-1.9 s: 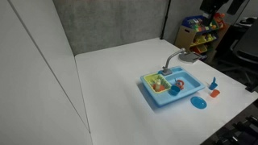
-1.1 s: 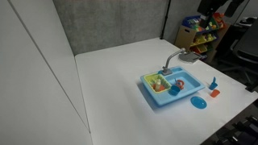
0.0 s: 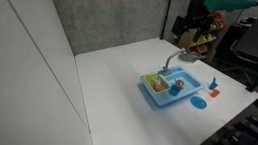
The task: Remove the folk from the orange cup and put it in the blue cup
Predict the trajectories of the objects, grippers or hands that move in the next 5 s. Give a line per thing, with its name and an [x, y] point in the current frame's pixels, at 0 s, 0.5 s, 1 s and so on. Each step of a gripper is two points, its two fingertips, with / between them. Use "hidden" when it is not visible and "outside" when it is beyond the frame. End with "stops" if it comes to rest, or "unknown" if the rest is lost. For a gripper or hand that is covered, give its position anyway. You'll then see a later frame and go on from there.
gripper: [195, 42]/[177, 44] [196, 51]/[180, 52] [201, 59]/[185, 59] [203, 65]/[188, 64] [204, 68]/[189, 67] [201, 72]/[186, 72] [193, 76]/[179, 76] [185, 78]/[173, 79] [182, 79]/[170, 79] [180, 80]/[172, 81] [178, 79]/[176, 79]

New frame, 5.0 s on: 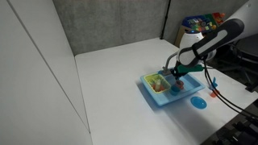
blue plastic utensil: [178, 82] [180, 79] [181, 75] [181, 72] [183, 77] [184, 83] [181, 83] [178, 84] [175, 84] [175, 85] [175, 87]
gripper: [178, 79]/[176, 79] [180, 76]/[179, 76] [181, 72]/[180, 72] [180, 68]/[179, 68] [182, 73]/[180, 73] [183, 79]/[182, 79] [180, 80]/[179, 80] [177, 81]/[176, 81] [174, 80]/[173, 81] [174, 81]/[173, 81] [175, 83]/[174, 83]

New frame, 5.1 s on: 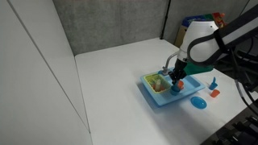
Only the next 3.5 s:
gripper: [175, 84]/[174, 84] [176, 85]/[172, 85] [179, 82]/[168, 84] [182, 79]/[170, 81] [192, 70]/[179, 72] [209, 59]/[195, 61] [238, 48]/[221, 50] outside/[249, 38]

